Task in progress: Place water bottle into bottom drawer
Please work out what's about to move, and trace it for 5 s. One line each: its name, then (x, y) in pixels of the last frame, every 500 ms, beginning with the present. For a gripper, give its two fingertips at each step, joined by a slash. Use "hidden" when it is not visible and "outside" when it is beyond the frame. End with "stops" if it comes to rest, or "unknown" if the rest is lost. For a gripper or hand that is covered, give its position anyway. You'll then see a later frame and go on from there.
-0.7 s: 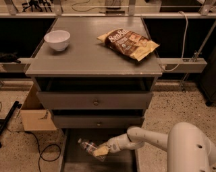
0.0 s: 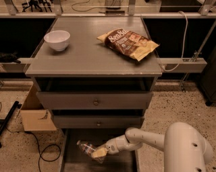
white gripper with yellow fingers: (92, 156)/(93, 150) (90, 157)/(92, 152) (89, 159)/(90, 153) (88, 158)/(90, 153) (90, 156)/(91, 151) (90, 155)/(92, 150) (91, 154)/(92, 149) stops

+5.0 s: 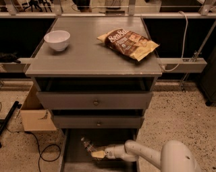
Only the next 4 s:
clear plastic water bottle: (92, 149) (91, 151) (91, 153) (93, 157) (93, 159) (92, 159) (92, 159) (93, 161) (93, 163)
white gripper with yellow fingers: (92, 155)/(93, 149) (92, 156)/(93, 150) (91, 156)/(93, 152) (93, 160)/(94, 155) (93, 162)/(94, 158) (92, 163)/(93, 159) (92, 163)/(93, 159) (90, 165)/(93, 158) (89, 167)/(92, 157)

